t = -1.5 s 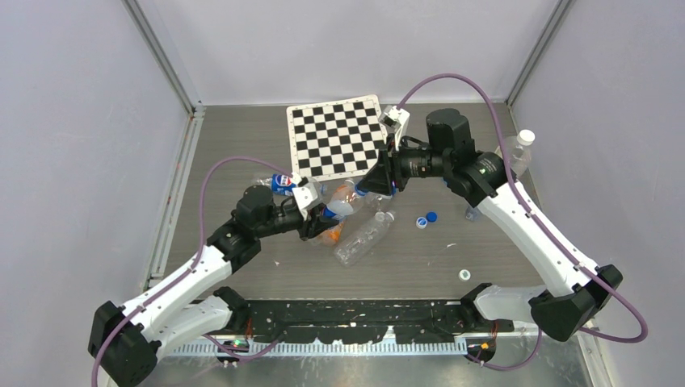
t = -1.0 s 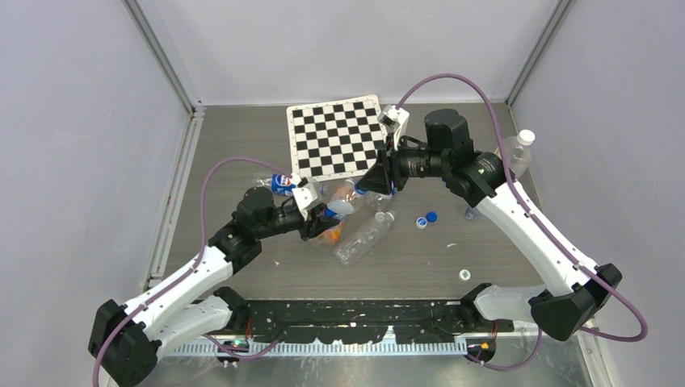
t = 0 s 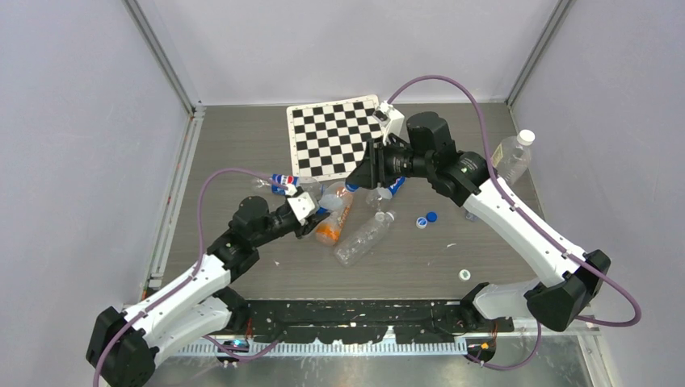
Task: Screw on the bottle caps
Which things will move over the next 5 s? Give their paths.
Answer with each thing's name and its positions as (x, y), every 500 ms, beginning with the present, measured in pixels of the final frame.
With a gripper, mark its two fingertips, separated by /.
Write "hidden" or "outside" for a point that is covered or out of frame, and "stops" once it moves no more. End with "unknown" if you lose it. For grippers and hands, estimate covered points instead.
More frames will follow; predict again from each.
clear bottle with blue cap: (325, 208) (324, 200) (323, 192) (328, 196) (336, 204) (336, 212) (336, 216) stops
robot's left gripper: (325, 203)/(329, 211) (321, 196)/(326, 205) (320, 188)/(326, 196) (321, 192)/(326, 200) (333, 200)/(337, 210) (334, 214)/(336, 223) stops
robot's right gripper: (348, 182)/(355, 179) (345, 181)/(357, 179) (355, 174)/(372, 170) (358, 167)/(374, 163) (381, 198)/(393, 173) (388, 214)/(390, 183) (377, 208)/(376, 183) (373, 205)/(371, 186) stops

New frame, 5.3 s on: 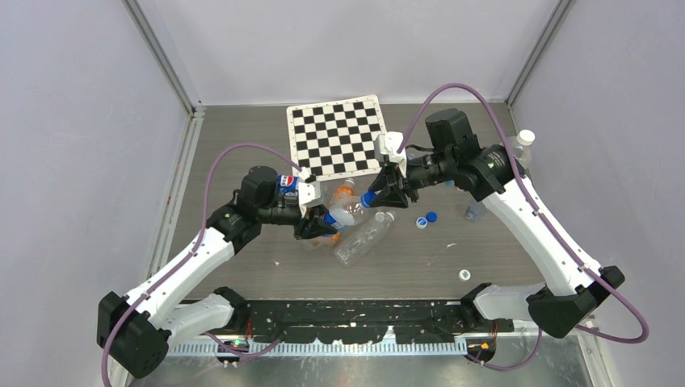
clear bottle with blue cap: (335, 218) (332, 216) (332, 216) (330, 210) (328, 198) (326, 193) (325, 191) (328, 183) (329, 179) (331, 173) (335, 176)
robot's left gripper: (336, 219)/(337, 229) (336, 215)/(338, 224) (337, 218)/(338, 227) (336, 209)/(338, 217) (333, 195)/(337, 203) (330, 190)/(335, 198) (329, 187)/(335, 194) (326, 183)/(333, 190) (324, 180)/(330, 187) (324, 170)/(329, 176) (326, 167)/(332, 174)
robot's right gripper: (369, 203)/(368, 192) (361, 196)/(361, 185) (362, 198)/(361, 187) (357, 188)/(359, 178) (351, 172)/(356, 164) (348, 164)/(354, 158) (348, 162)/(355, 157) (347, 154)/(355, 152) (350, 153)/(359, 156) (359, 149)/(366, 156) (354, 145)/(368, 160)

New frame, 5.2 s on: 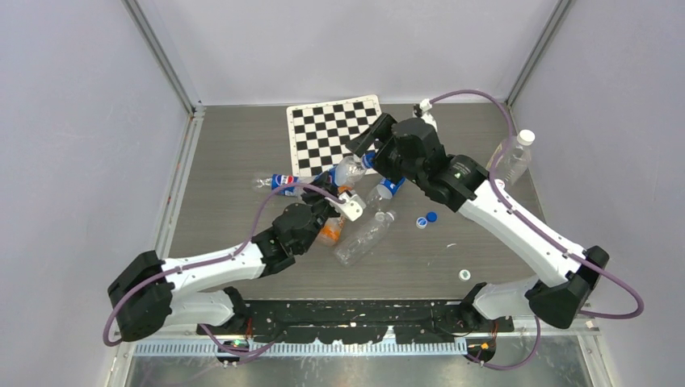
clear bottle with blue cap: (336, 177) (331, 190) (325, 202) (326, 209) (327, 212) (328, 214) (330, 212) (331, 208) (336, 204) (332, 213) (338, 229)
robot's left gripper: (327, 172)/(333, 178) (310, 185)/(316, 193) (321, 203)/(324, 212) (327, 210)/(328, 219) (329, 215)/(330, 224) (329, 216)/(330, 225) (329, 217)/(330, 226) (328, 206)/(332, 216) (324, 198)/(329, 207) (324, 212)/(327, 222) (335, 231)/(334, 241)
robot's right gripper: (351, 144)/(374, 163) (377, 148)/(403, 146) (365, 177)/(383, 160) (372, 205)/(372, 176) (366, 203)/(363, 179) (361, 199)/(358, 180) (359, 197)/(357, 185) (359, 188)/(365, 183) (361, 182)/(375, 182) (380, 209)/(389, 182) (382, 227)/(381, 201)

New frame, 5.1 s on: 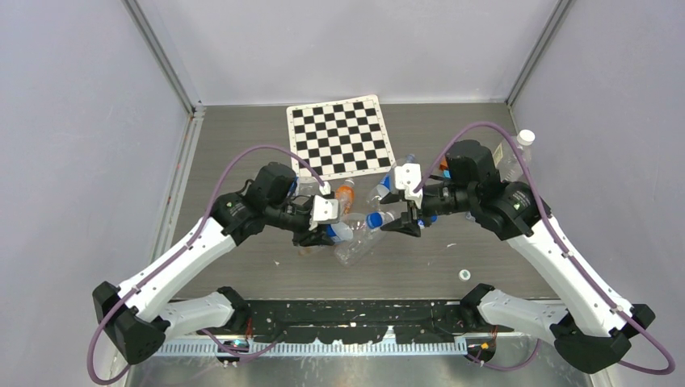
clear bottle with blue cap: (338, 231) (339, 232) (337, 224) (333, 215) (331, 213) (336, 227) (336, 229) (334, 229) (331, 222) stops
robot's left gripper: (335, 231)/(334, 242) (337, 232)/(337, 242) (337, 232)/(336, 242) (324, 208)/(326, 218) (317, 205)/(319, 214) (327, 225)/(328, 235) (329, 228)/(329, 238) (327, 226)/(327, 236) (322, 215)/(324, 225) (326, 220)/(327, 230) (326, 220)/(327, 230)
robot's right gripper: (382, 227)/(380, 203) (379, 229)/(377, 210) (376, 226)/(375, 214) (362, 201)/(369, 199) (361, 197)/(378, 192) (380, 235)/(380, 204) (371, 245)/(366, 215) (372, 246)/(368, 220) (375, 260)/(372, 235) (367, 233)/(365, 202) (362, 236)/(358, 210)

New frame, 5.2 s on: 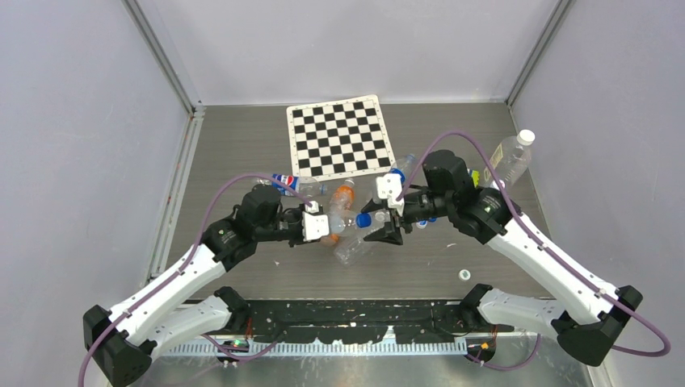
robot's left gripper: (326, 221)/(327, 230) (323, 223)/(325, 232) (324, 214)/(326, 223) (326, 223)/(327, 232) (329, 225)/(329, 235) (330, 227)/(330, 236) (328, 225)/(329, 235) (316, 214)/(318, 224) (316, 211)/(318, 221) (326, 222)/(327, 232) (329, 227)/(329, 237)
robot's right gripper: (364, 238)/(361, 212) (368, 246)/(367, 224) (372, 253)/(374, 233) (378, 227)/(379, 201) (370, 230)/(368, 207) (367, 232)/(364, 214) (363, 226)/(363, 214) (353, 210)/(360, 212) (356, 207)/(370, 199) (373, 232)/(374, 204) (370, 234)/(368, 215)

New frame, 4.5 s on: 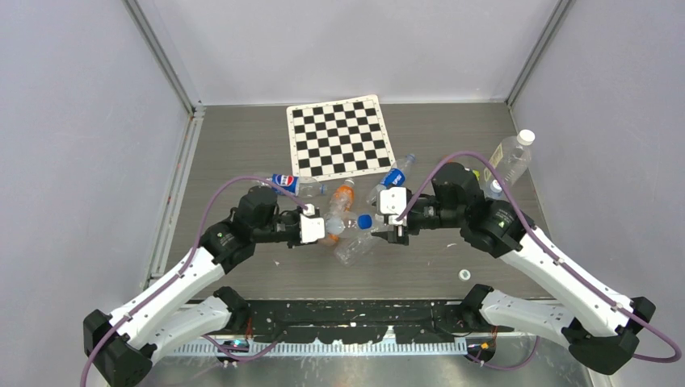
clear bottle with blue cap: (332, 224) (333, 228) (332, 229) (329, 220) (331, 221) (329, 207) (326, 204) (334, 215) (338, 223) (336, 225) (330, 225)
robot's left gripper: (326, 223)/(327, 233) (329, 227)/(329, 237) (327, 227)/(327, 237) (319, 220)/(320, 229) (321, 217)/(322, 227) (326, 205)/(330, 214) (320, 196)/(326, 205) (331, 216)/(333, 226) (334, 226)/(335, 236) (334, 225)/(334, 235) (320, 219)/(322, 228)
robot's right gripper: (373, 232)/(373, 204) (370, 234)/(367, 216) (364, 230)/(365, 219) (358, 215)/(365, 217) (368, 206)/(380, 200) (378, 202)/(392, 200) (367, 210)/(385, 200) (376, 221)/(380, 193) (373, 222)/(372, 206) (369, 218)/(369, 206) (355, 208)/(360, 207)

